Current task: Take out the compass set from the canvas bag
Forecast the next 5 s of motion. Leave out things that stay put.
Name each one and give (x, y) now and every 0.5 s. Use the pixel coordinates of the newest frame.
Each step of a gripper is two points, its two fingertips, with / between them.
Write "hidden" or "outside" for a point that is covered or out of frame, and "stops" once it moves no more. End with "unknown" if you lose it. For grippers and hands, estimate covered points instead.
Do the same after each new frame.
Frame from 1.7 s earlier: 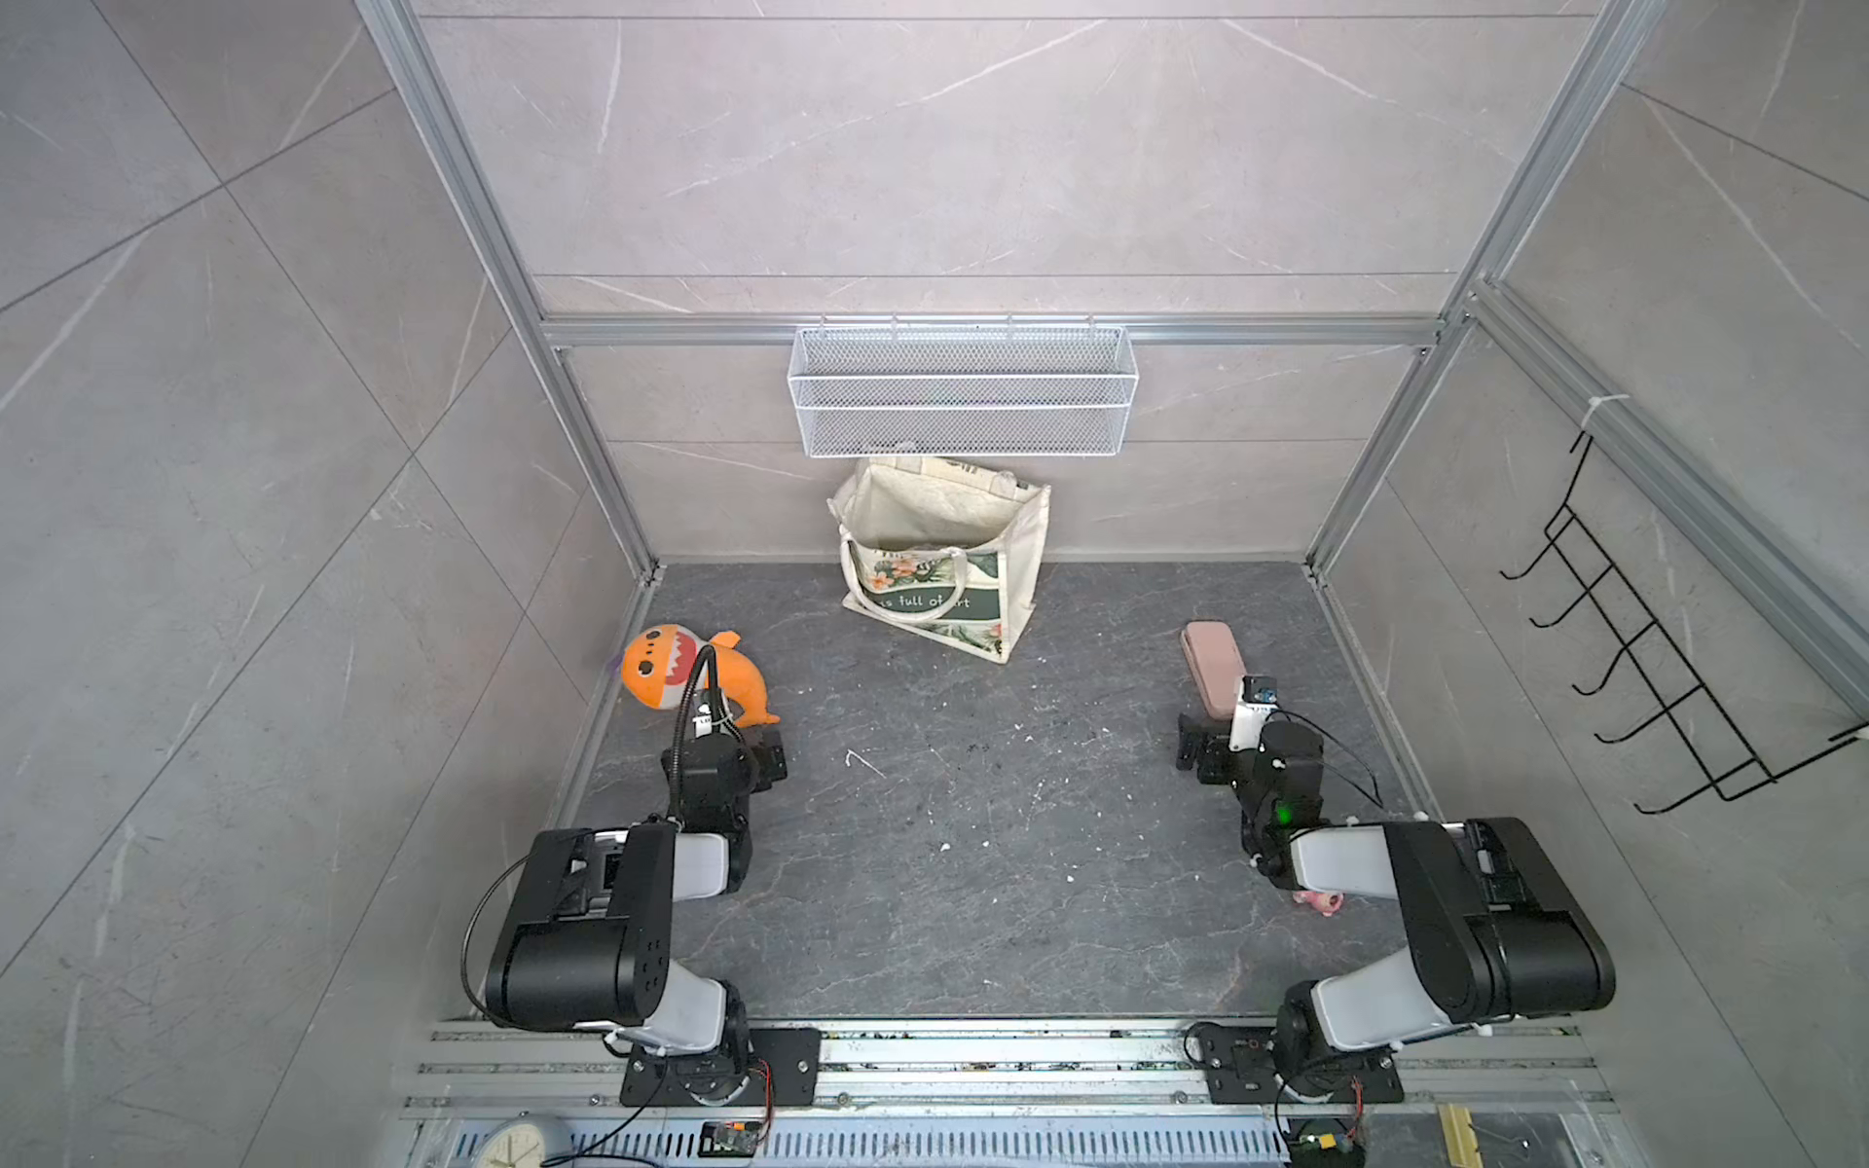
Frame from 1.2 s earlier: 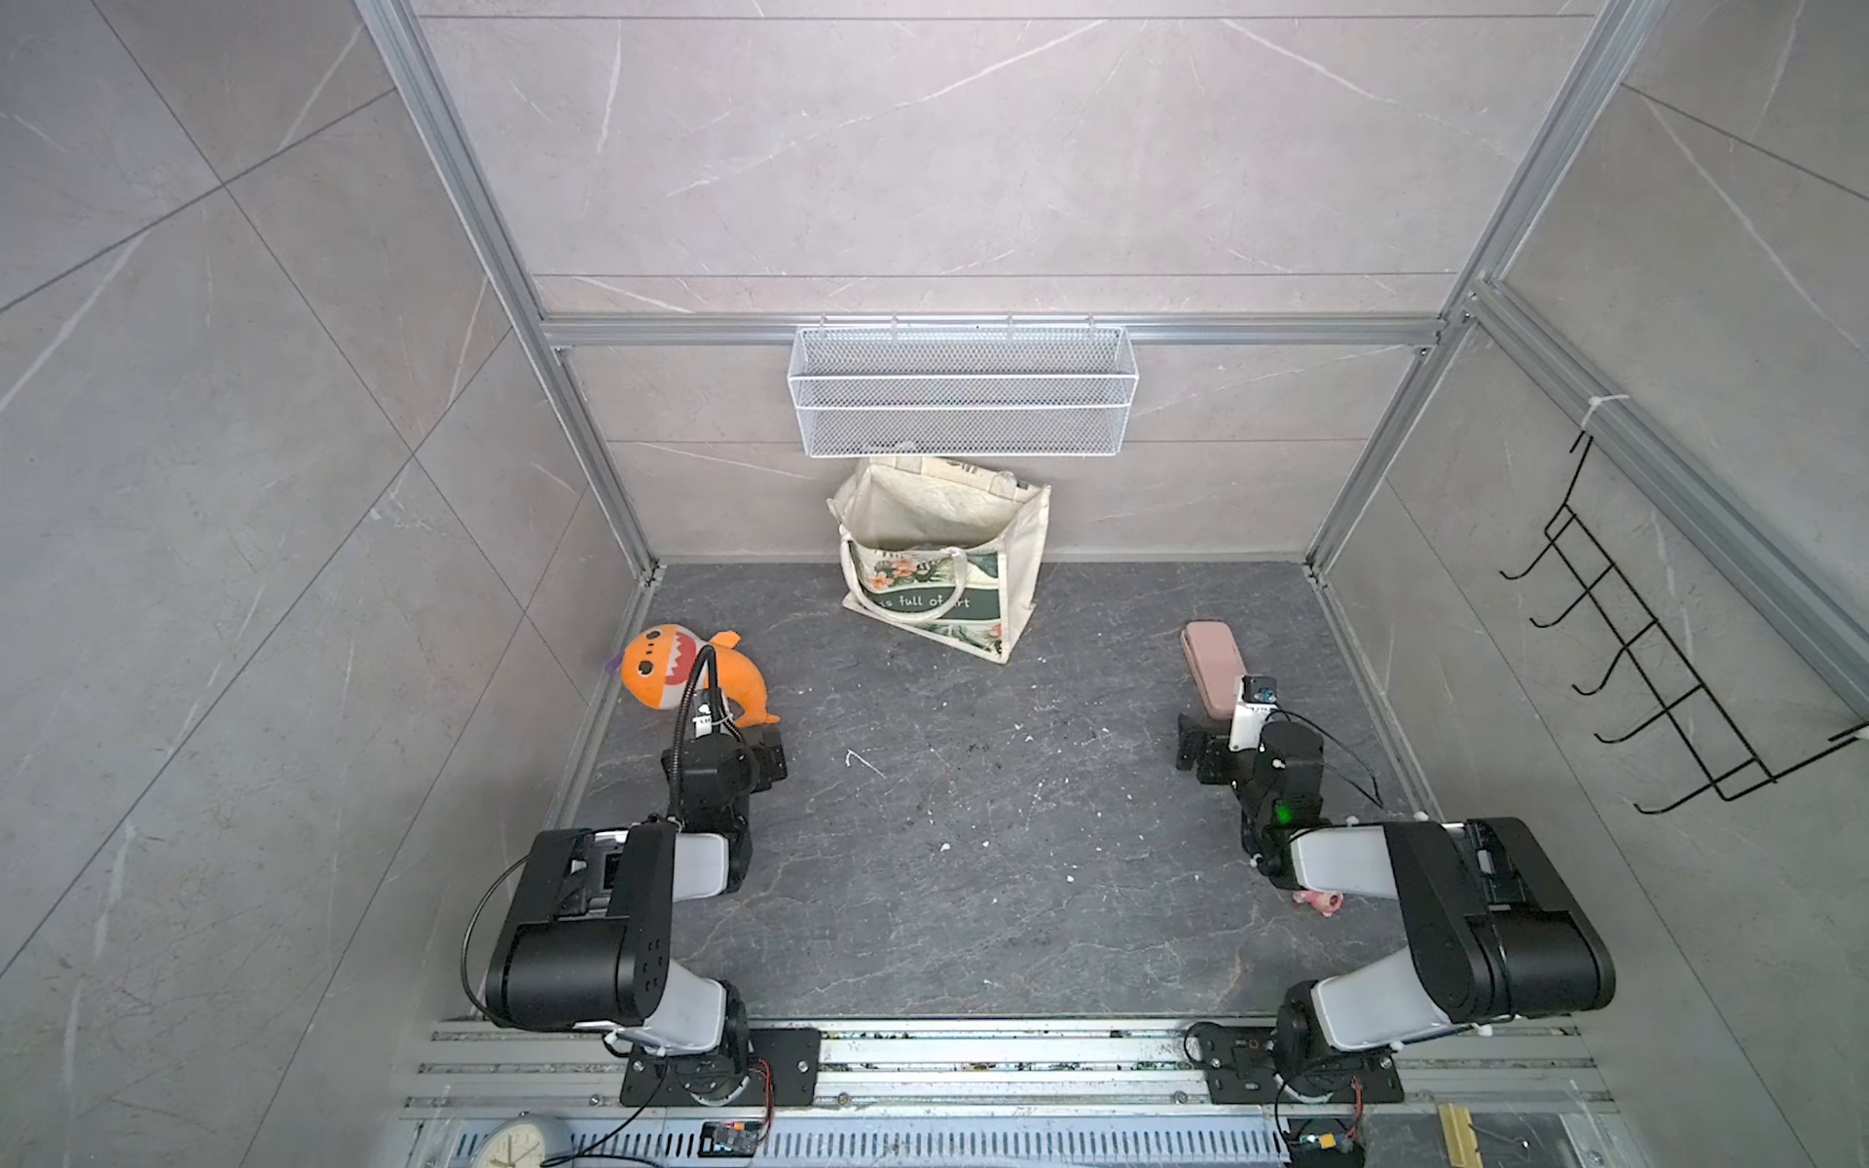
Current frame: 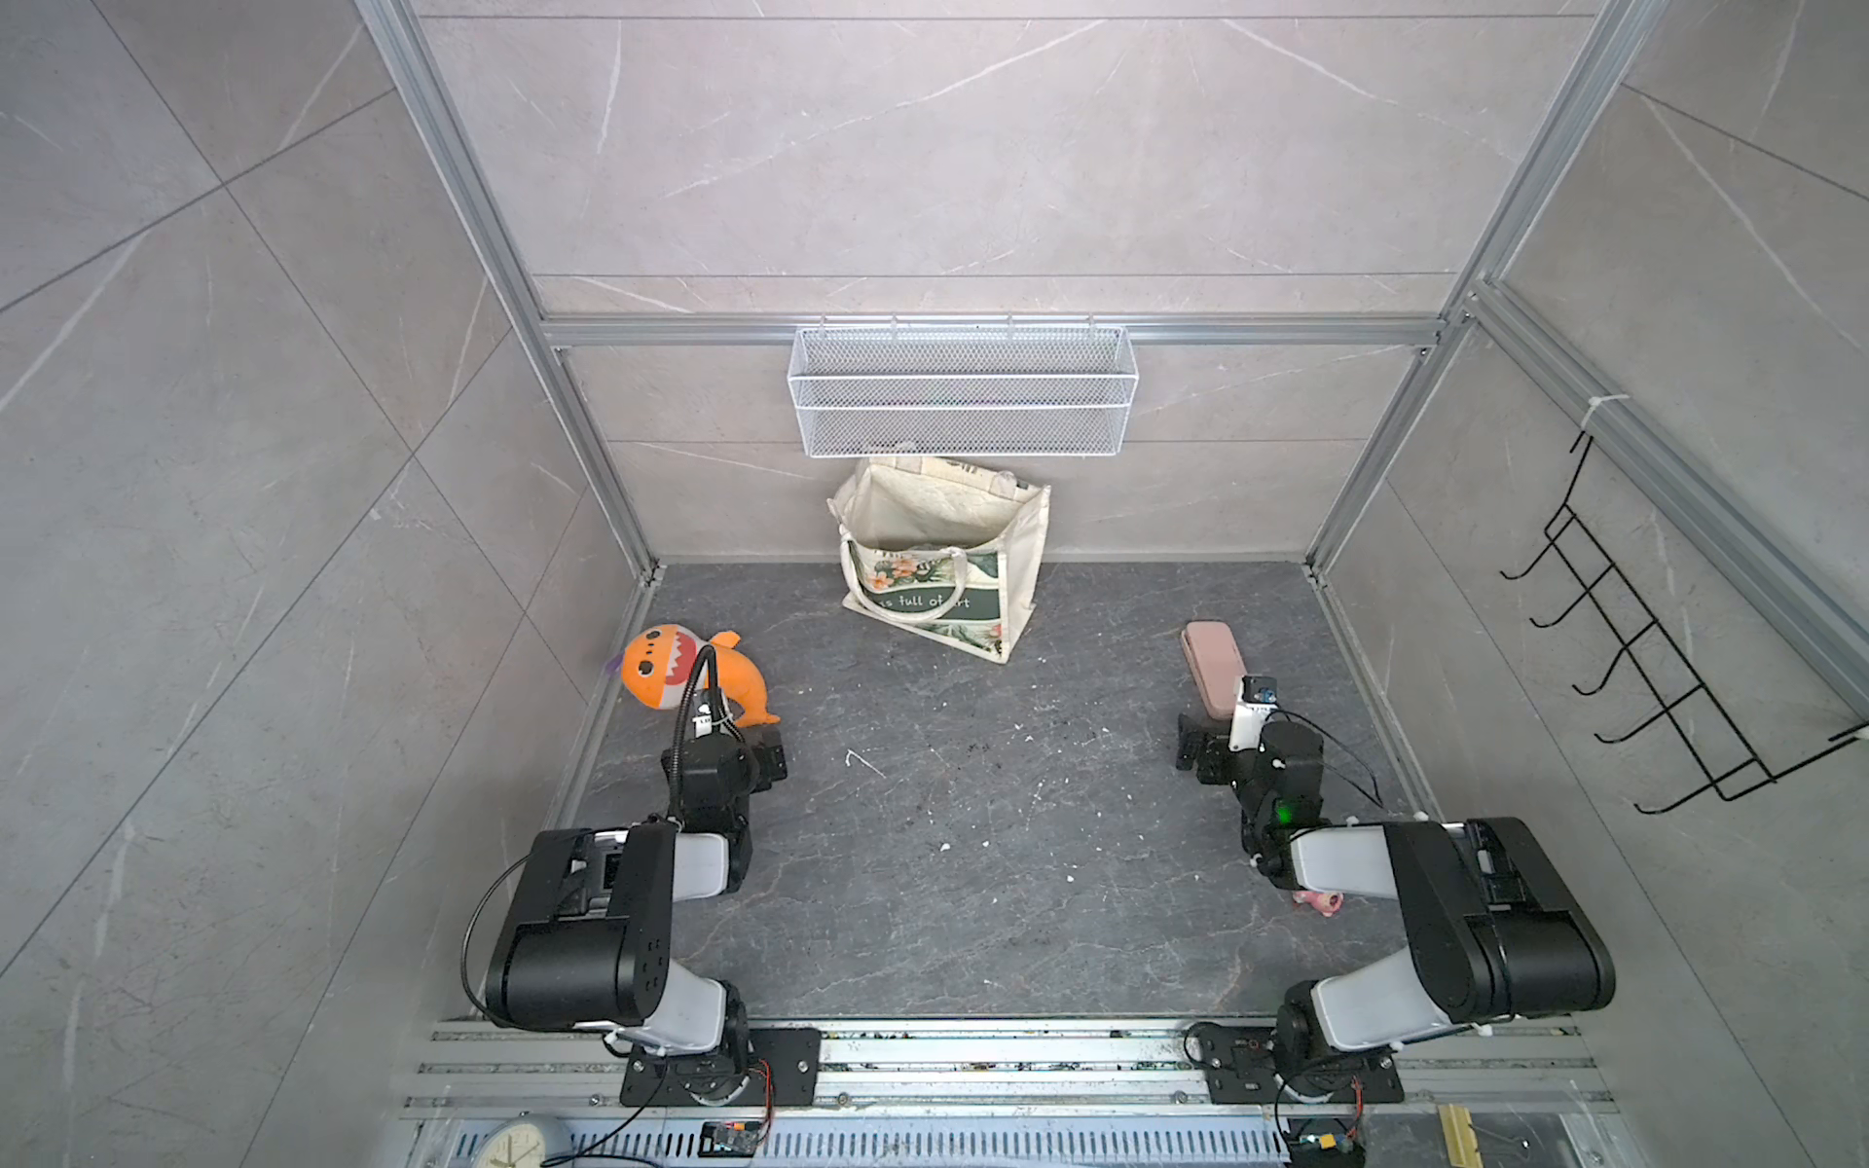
cream canvas bag: (943, 555) (943, 555) (943, 555) (943, 555) (943, 555) (943, 555) (943, 555) (943, 555) (943, 555) (943, 565) (944, 594)
robot's left gripper: (692, 742)/(763, 728) (692, 742)/(763, 728) (692, 742)/(763, 728) (690, 744)/(762, 729) (647, 711)/(722, 677) (619, 698)/(689, 646) (747, 653)/(770, 606) (879, 593)/(886, 542) (902, 559)/(905, 515) (915, 562)/(915, 559) (912, 598)/(913, 596)
robot's right gripper: (1181, 718)/(1248, 720) (1181, 718)/(1248, 720) (1181, 718)/(1248, 720) (1185, 717)/(1253, 721) (1240, 670)/(1316, 691) (1302, 695)/(1382, 738) (1255, 681)/(1305, 715) (1196, 687)/(1251, 716) (1199, 695)/(1256, 725) (1199, 699)/(1248, 725) (1176, 685)/(1228, 711)

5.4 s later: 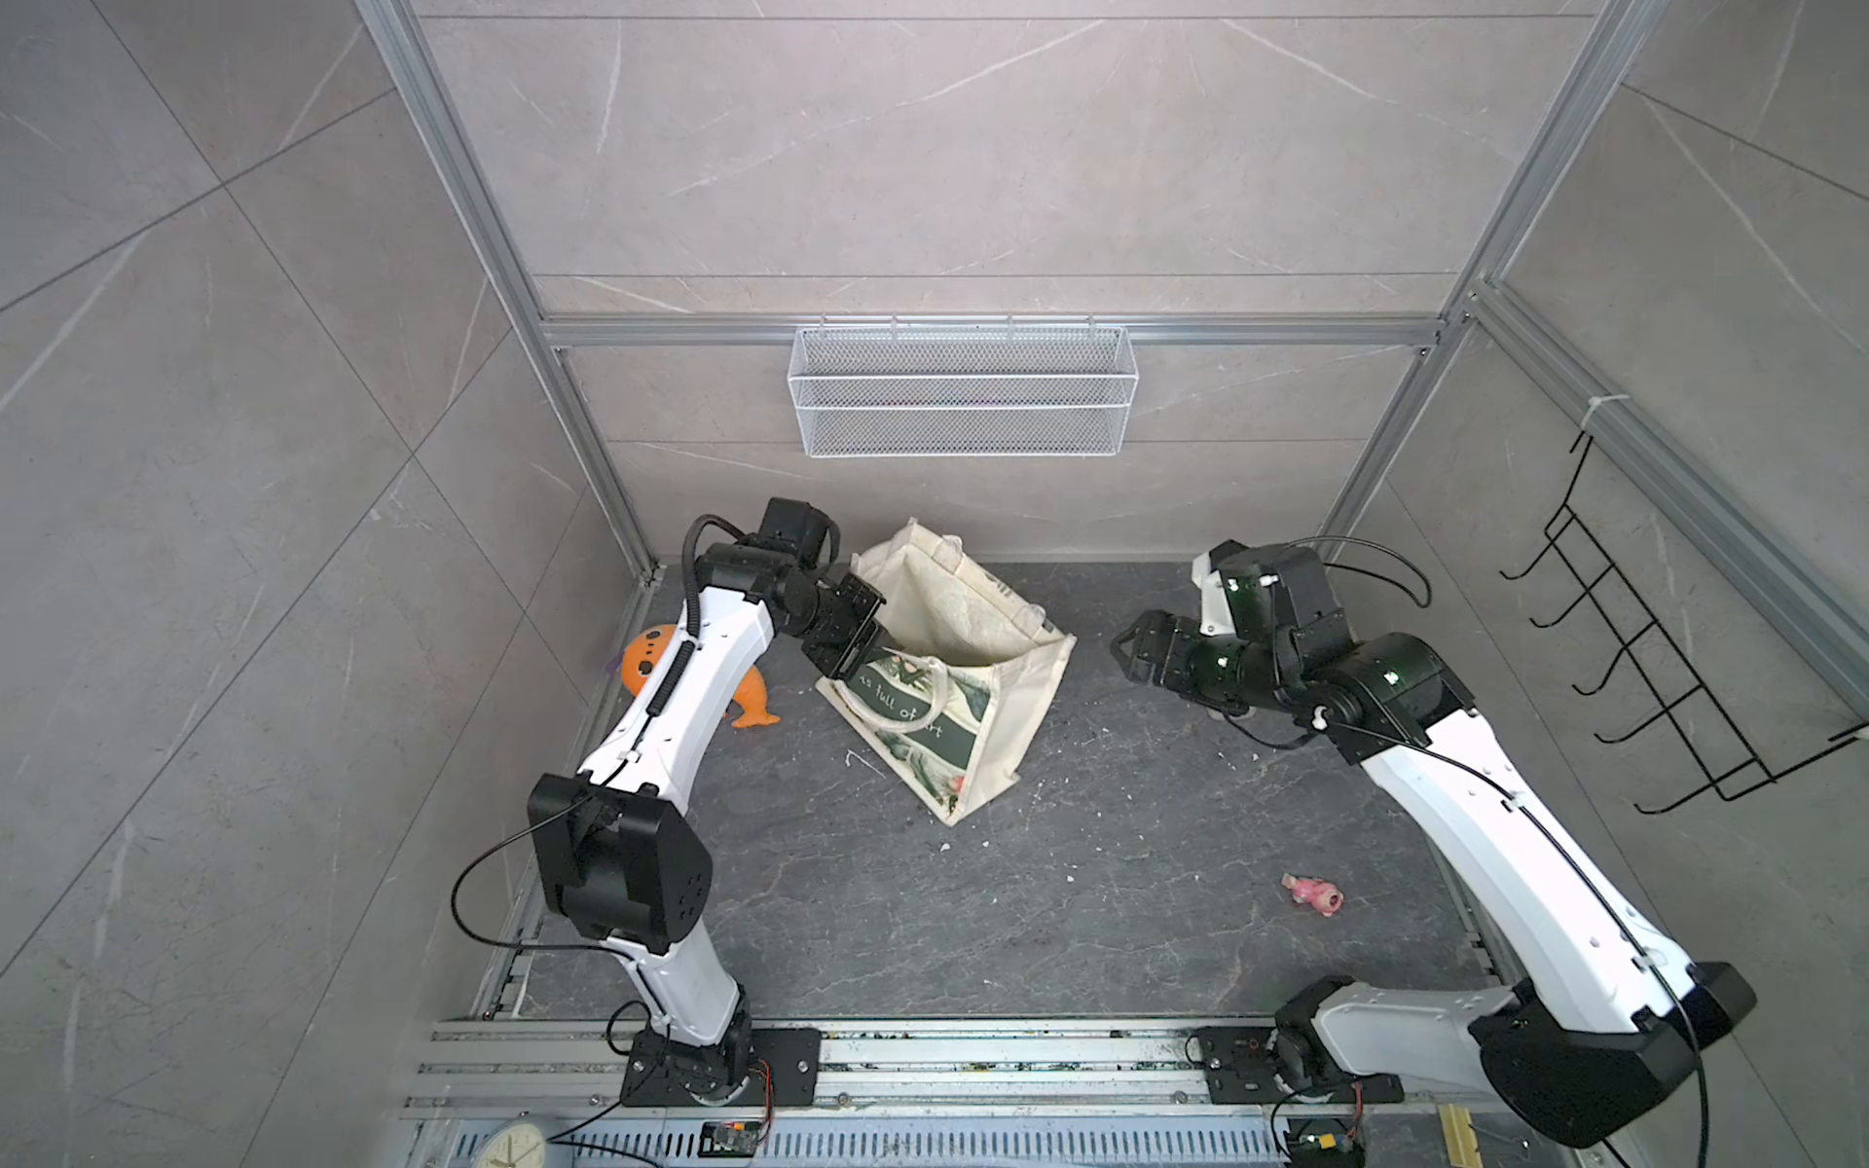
cream canvas bag: (946, 669) (917, 750) (897, 753) (877, 756) (873, 755) (873, 739) (866, 745) (891, 777) (900, 788) (897, 791) (886, 796)
blue compass set case: hidden (900, 748) (892, 757) (884, 766) (882, 767) (877, 746) (886, 730) (930, 783) (940, 801) stops
robot's left gripper: (901, 650)/(903, 648) (852, 718)/(854, 716) (822, 730)/(847, 710) (773, 783)/(816, 753) (769, 775)/(804, 746) (798, 684)/(800, 683) (868, 663)/(870, 662) (876, 707)/(879, 706) (879, 711)/(881, 710) (873, 713)/(875, 712) (865, 734)/(868, 734)
robot's right gripper: (1112, 647)/(1171, 668) (1000, 661)/(1057, 669) (945, 711)/(975, 710) (922, 720)/(964, 719) (916, 715)/(950, 714) (928, 716)/(930, 716) (951, 779)/(953, 780) (984, 775)/(1026, 787) (921, 767)/(965, 772) (917, 780)/(974, 794) (903, 777)/(957, 790)

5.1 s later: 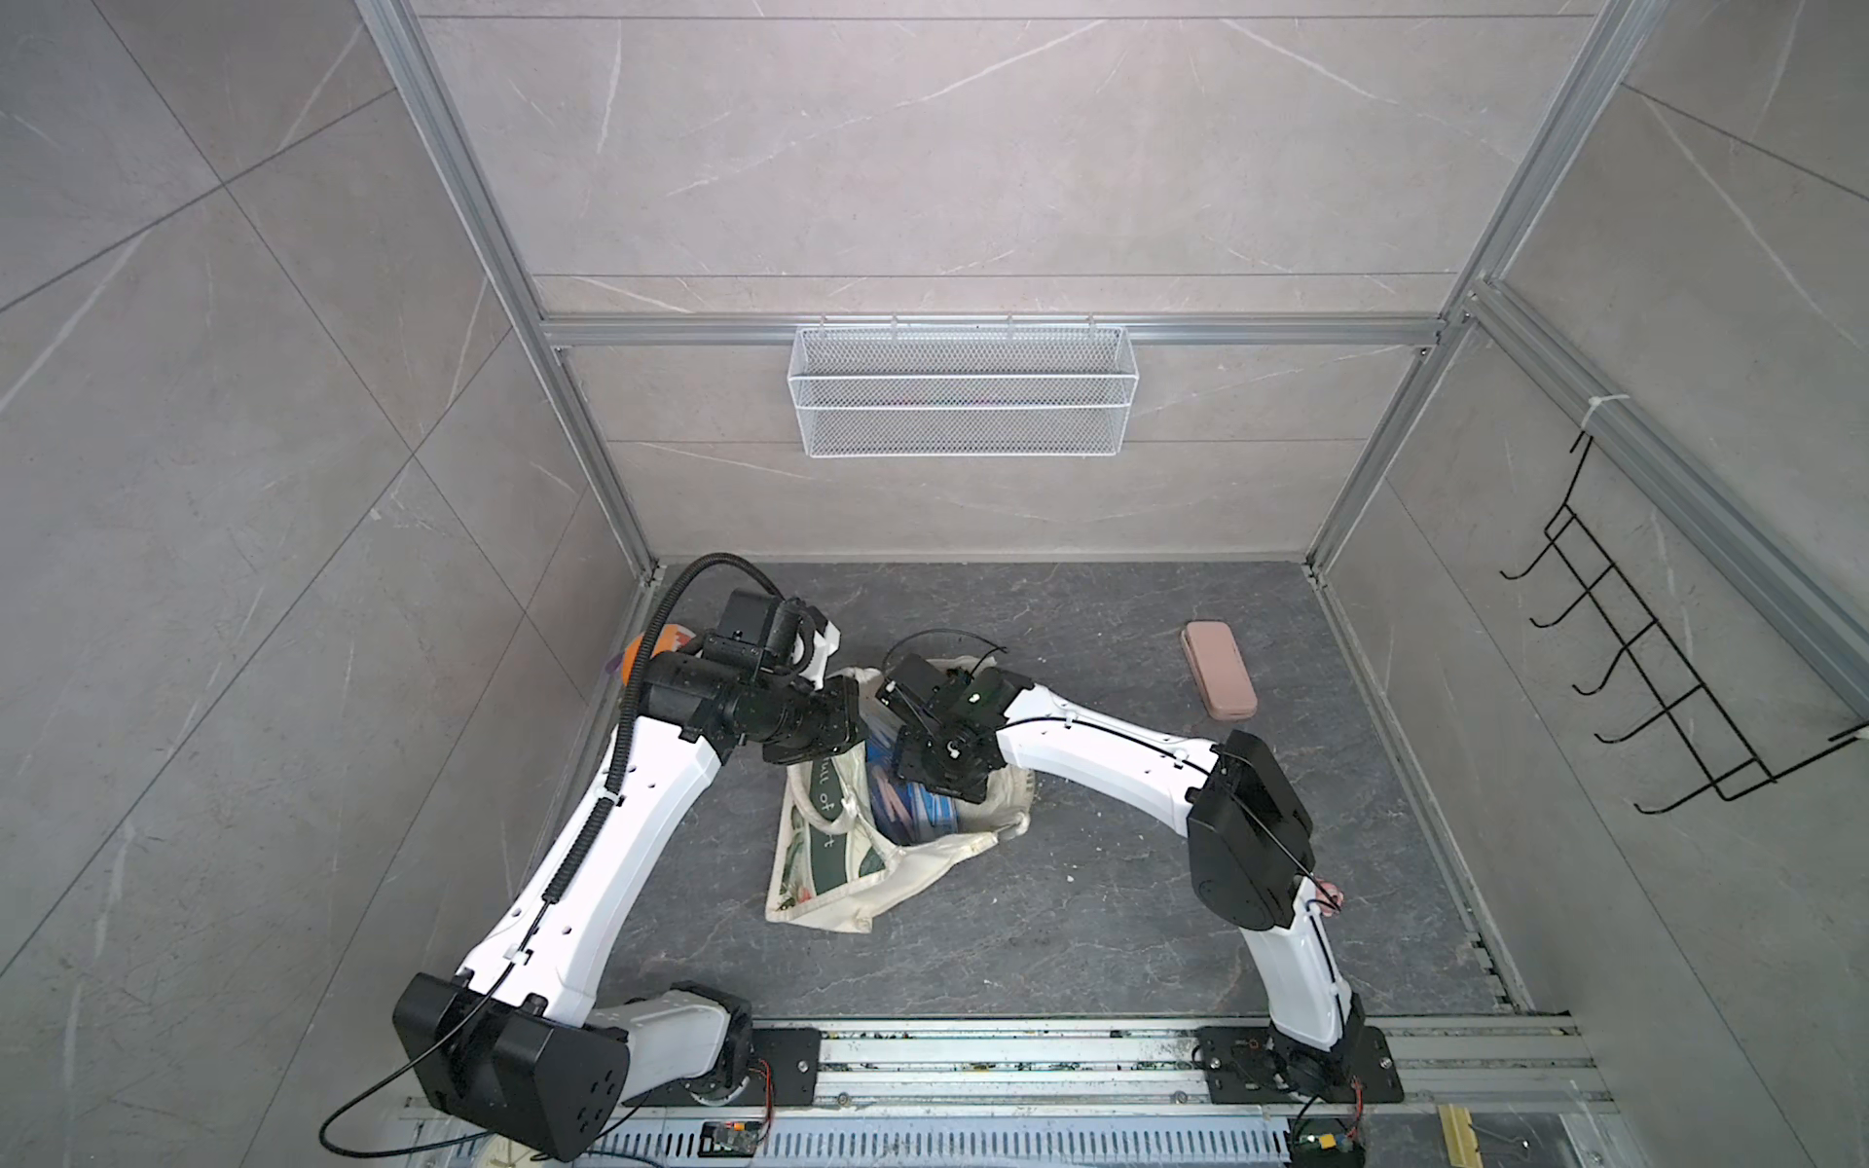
cream canvas bag: (885, 797) (888, 787) (896, 764) (878, 738) stops
blue compass set case: (926, 797) (915, 784) (909, 769) (906, 768) (923, 757) (1004, 700) (1058, 686) (1088, 692) (1077, 688) stops
robot's left gripper: (865, 734)/(867, 734) (857, 731)/(860, 730) (849, 693)/(852, 693) (867, 653)/(869, 654) (869, 656)/(871, 656) (870, 655)/(872, 656) (874, 654)/(876, 654) (880, 653)/(882, 653) stops
robot's right gripper: (903, 774)/(953, 786) (891, 771)/(932, 776) (880, 751)/(919, 756) (878, 748)/(916, 754) (892, 739)/(930, 744) (966, 690)/(1004, 695) (1078, 663)/(1114, 675) (1066, 677)/(1101, 685) (1059, 667)/(1097, 674) (1056, 642)/(1096, 650) (1037, 648)/(1080, 660)

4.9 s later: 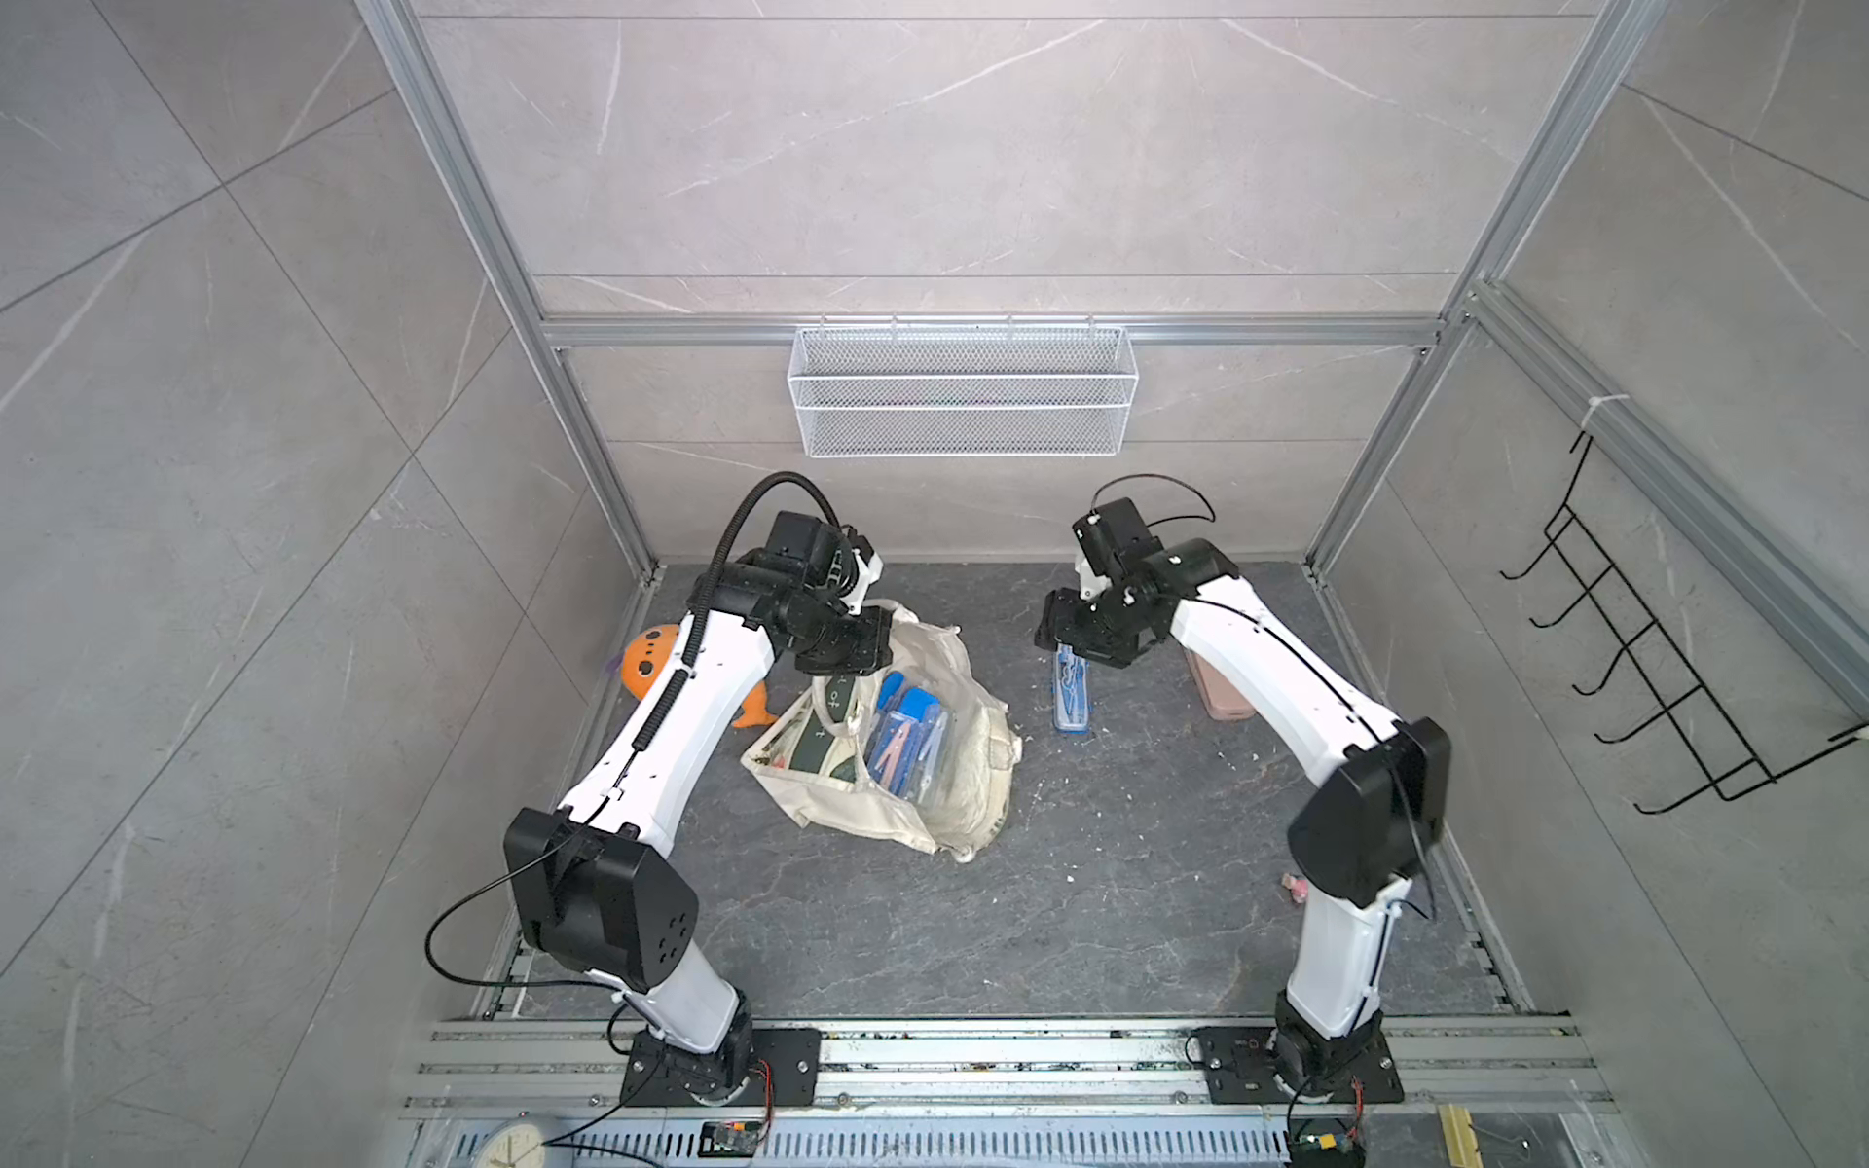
clear compass set case: (934, 756) (929, 759) hidden (923, 765) (919, 758) (919, 755) (920, 755) (920, 748) (920, 745) (926, 740) (955, 722)
robot's left gripper: (890, 660)/(892, 660) (888, 666)/(890, 666) (865, 659)/(867, 659) (814, 670)/(849, 673) (816, 697)/(836, 698) (825, 706)/(831, 706) (829, 706)/(835, 706) (835, 703)/(841, 703) (840, 701)/(846, 700) (850, 701)/(856, 700) (875, 698)/(881, 696)
robot's right gripper: (1037, 642)/(1081, 653) (933, 742)/(970, 740) (871, 792)/(906, 790) (843, 745)/(877, 747) (835, 698)/(868, 703) (851, 722)/(893, 725) (868, 710)/(915, 711) (928, 687)/(982, 685) (1075, 726)/(1128, 731) (1023, 671)/(1074, 691) (995, 680)/(1035, 697)

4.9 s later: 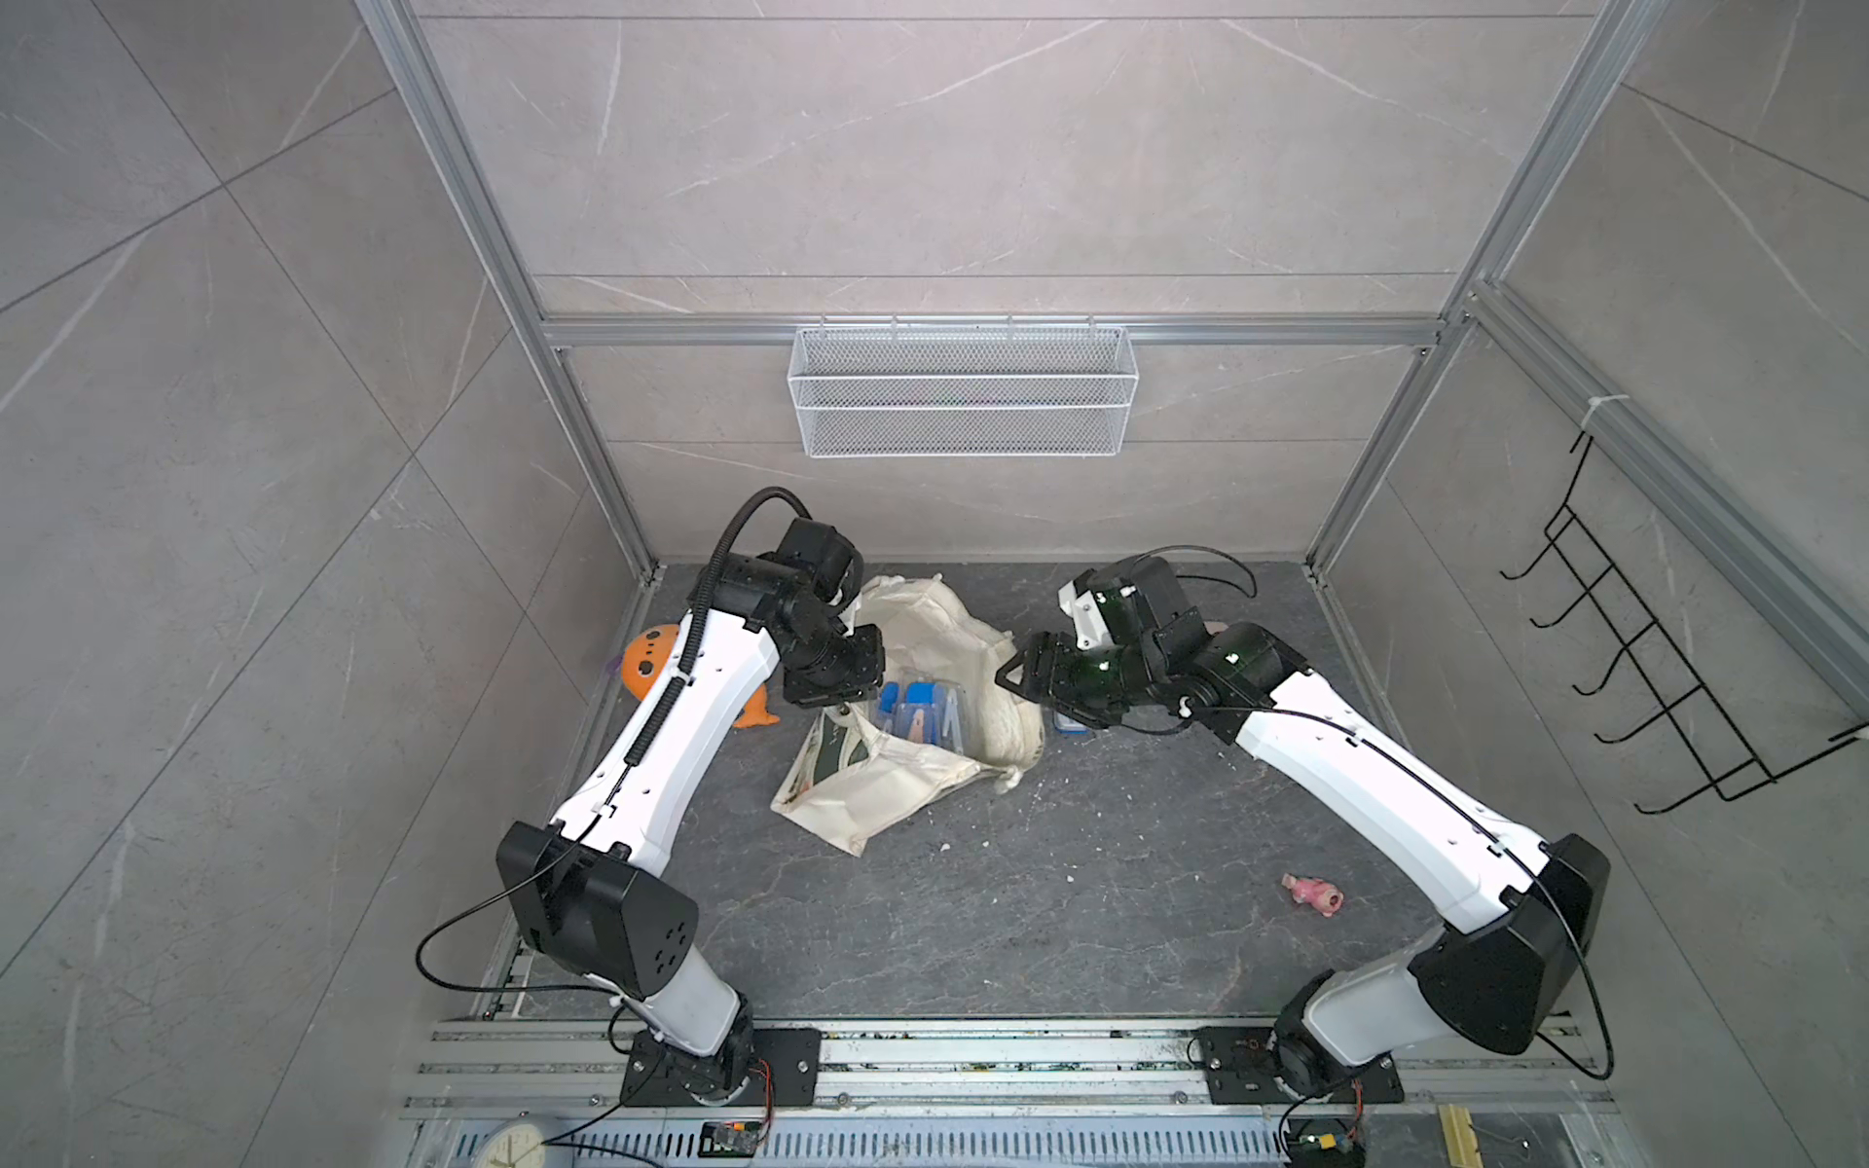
clear compass set case: (952, 721) (967, 727) hidden hidden hidden (975, 776) (973, 762) (968, 750) (974, 743) (981, 734) (1006, 712)
robot's right gripper: (997, 679)/(1038, 697) (961, 710)/(999, 721) (911, 748)/(940, 754) (898, 809)/(926, 807) (914, 761)/(950, 772) (941, 751)/(991, 768) (937, 760)/(986, 779) (947, 758)/(976, 768) (963, 755)/(976, 759) (962, 744)/(973, 748) (989, 708)/(1001, 710)

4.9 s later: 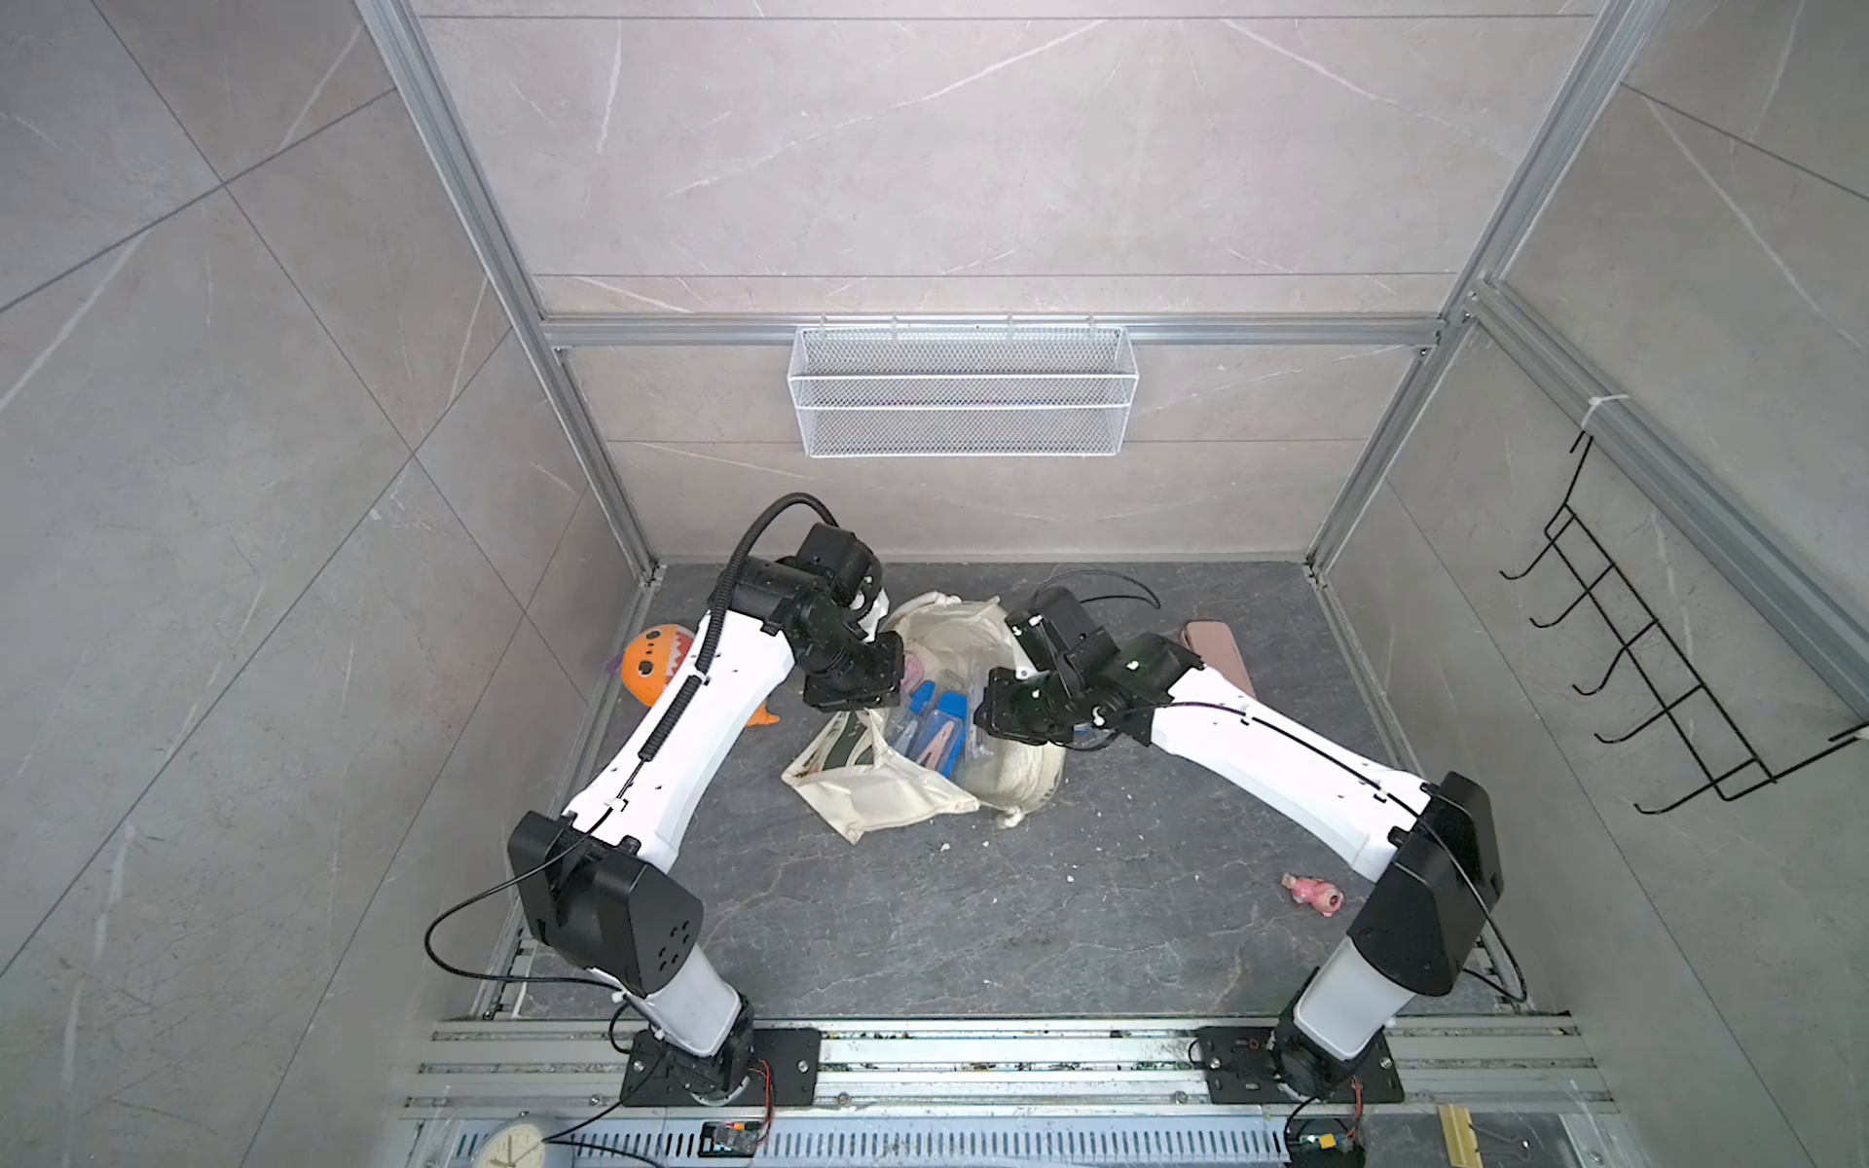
clear compass set case: (993, 715) (1061, 698) (1128, 681) (1138, 694) (1118, 689) (1107, 689) (1107, 689) hidden (1107, 689) stops
robot's right gripper: (977, 718)/(989, 721) (1077, 665)/(1089, 667) (1141, 676)/(1154, 678) (1135, 690)/(1147, 690) (1112, 689)/(1132, 687) (1102, 674)/(1133, 677) (1082, 670)/(1111, 683) (982, 716)/(1011, 723) (911, 826)/(940, 823) (906, 821)/(939, 821) (919, 758)/(958, 776)

